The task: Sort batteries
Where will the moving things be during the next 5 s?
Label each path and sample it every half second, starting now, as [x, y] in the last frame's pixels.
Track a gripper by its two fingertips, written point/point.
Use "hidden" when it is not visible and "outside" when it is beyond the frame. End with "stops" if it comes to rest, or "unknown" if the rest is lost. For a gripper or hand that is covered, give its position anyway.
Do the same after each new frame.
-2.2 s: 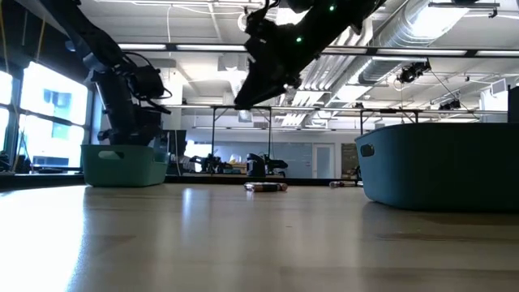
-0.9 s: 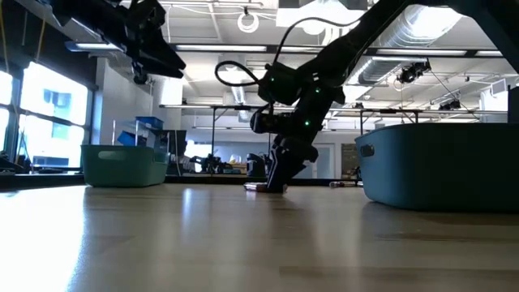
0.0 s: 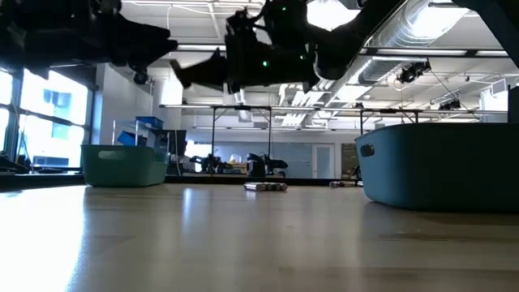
black and copper battery: [179, 73] [175, 24] [176, 24] [175, 24] [175, 24] [181, 54] [157, 87] hidden hidden hidden hidden
robot's left gripper: [178, 44]/[172, 35] [175, 34]/[168, 23] [182, 14]/[175, 3] [185, 21]/[181, 14] [182, 17]/[180, 14] [188, 43]/[187, 41] [170, 88]/[171, 88] [141, 138]/[143, 138] [141, 167]/[143, 168] [141, 155]/[147, 159] [169, 98]/[175, 96]
robot's right gripper: [177, 73]/[177, 74] [172, 24]/[173, 25] [172, 23]/[173, 24] [171, 22]/[172, 24] [171, 22]/[172, 24] [177, 43]/[183, 51] [229, 106]/[237, 109] [228, 103]/[236, 103] [228, 103]/[237, 103] [230, 106]/[238, 105] [277, 151]/[282, 149]

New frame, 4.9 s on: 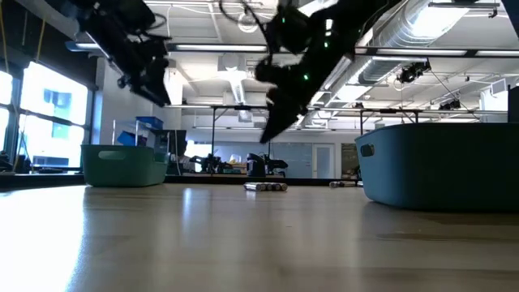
black and copper battery: [278, 187] [278, 187] [284, 187] [293, 187] [304, 187] [306, 187] [305, 187] [303, 188] [293, 188] [249, 151] [170, 56]
robot's left gripper: [163, 106]/[170, 105] [173, 98]/[177, 92] [177, 95]/[180, 88] [176, 95]/[180, 88] [176, 98]/[180, 91] [177, 107]/[181, 101] [179, 104]/[182, 98] [179, 104]/[182, 97] [180, 104]/[182, 97] [179, 103]/[182, 97] [169, 88]/[171, 81]
robot's right gripper: [262, 142]/[267, 140] [276, 171]/[284, 169] [276, 182]/[286, 181] [292, 181]/[302, 179] [319, 188]/[312, 184] [318, 192]/[310, 188] [315, 175]/[301, 171] [311, 179]/[296, 176] [309, 197]/[298, 194] [258, 185]/[257, 185] [173, 63]/[173, 63]

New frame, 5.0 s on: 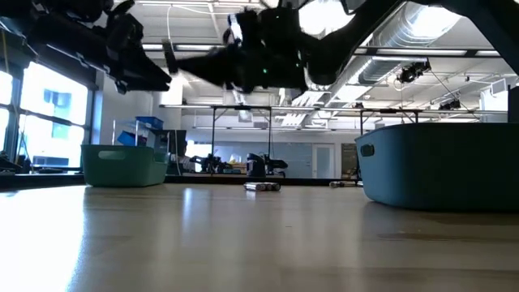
black and copper battery: [170, 56] [134, 112] [99, 169] [90, 202] [120, 199] [150, 196] [159, 194] [169, 157] [154, 137] hidden hidden
robot's left gripper: [169, 88]/[171, 81] [165, 25]/[158, 14] [162, 76]/[157, 70] [104, 52]/[70, 45] [104, 115]/[70, 107] [149, 171]/[127, 173] [173, 197]/[161, 201] [173, 180]/[172, 180] [153, 114]/[155, 115] [135, 162]/[137, 163] [137, 167]/[140, 168]
robot's right gripper: [173, 63]/[173, 63] [181, 36]/[181, 36] [223, 42]/[223, 42] [212, 76]/[212, 76] [213, 77]/[213, 77] [213, 74]/[213, 74] [214, 65]/[214, 65] [215, 71]/[215, 71] stops

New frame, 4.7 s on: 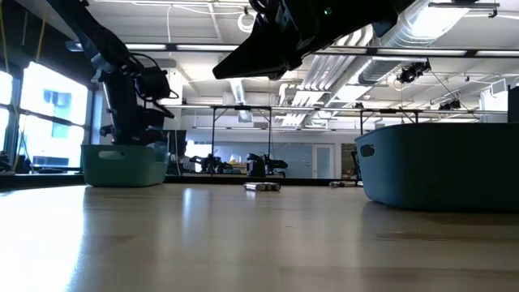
silver and black battery: [255, 187] [255, 187] [255, 187] [255, 187] [255, 187] [248, 187] [232, 187] [219, 187] [206, 187] [197, 187] [194, 187]
silver and black battery: [263, 187] [263, 187] [263, 187] [263, 187] [263, 187] [260, 187] [253, 187] [245, 187] [237, 187] [228, 188] [217, 188]
dark battery: [270, 187] [270, 187] [270, 187] [270, 187] [270, 187] [268, 187] [263, 187] [255, 187] [247, 188] [238, 188] [226, 189]
silver and black battery: hidden hidden hidden hidden hidden hidden [283, 186] [290, 186] [296, 185] [301, 185] [302, 185]
robot's left gripper: [137, 167]/[139, 168] [137, 167]/[142, 168] [161, 127]/[168, 125] [182, 92]/[185, 84] [189, 87]/[192, 80] [189, 87]/[192, 79] [189, 87]/[192, 79] [188, 87]/[192, 79] [186, 92]/[189, 85] stops
robot's right gripper: [215, 74]/[215, 74] [215, 73]/[215, 73] [235, 81]/[235, 81] [260, 157]/[262, 157] [263, 175]/[268, 177] [258, 182]/[266, 184] [265, 189]/[275, 190] [259, 188]/[271, 191] [263, 177]/[275, 178] [238, 166]/[252, 168] [227, 178]/[240, 179]

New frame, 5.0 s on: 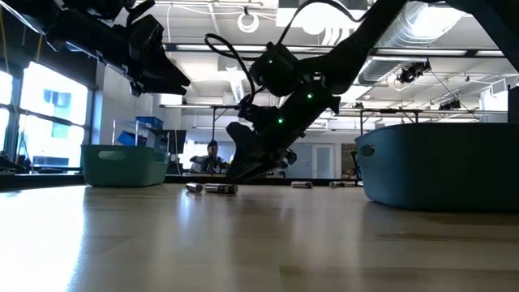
dark battery: [226, 189] [231, 188] [239, 187] [261, 103] hidden hidden hidden hidden hidden hidden hidden
robot's left gripper: [186, 92]/[189, 84] [186, 92]/[189, 84] [186, 92]/[189, 85] [198, 43]/[194, 32] [215, 14]/[206, 4] outside outside outside outside outside outside
robot's right gripper: [227, 178]/[240, 179] [225, 189]/[239, 189] [243, 197]/[247, 196] [259, 107]/[260, 109] outside/[219, 1] outside outside outside outside outside [230, 64]/[245, 67]

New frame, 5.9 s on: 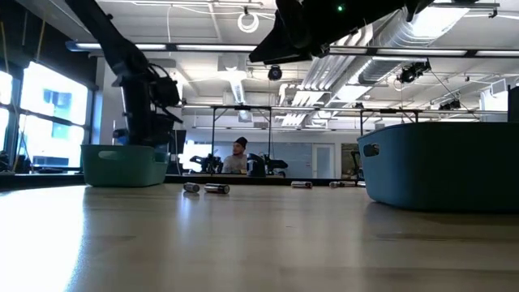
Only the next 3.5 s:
robot's left gripper: [145, 168]/[147, 169] [143, 168]/[148, 170] [165, 104]/[172, 104] [190, 81]/[194, 76] [193, 78]/[197, 73] [193, 79]/[196, 73] [192, 80]/[195, 75] [195, 85]/[197, 81]
robot's right gripper: [250, 58]/[263, 61] [250, 57]/[264, 61] [328, 120]/[343, 123] [389, 163]/[406, 158] [409, 188]/[416, 179] [402, 191]/[404, 188] [408, 188]/[409, 187] [368, 148]/[368, 148]

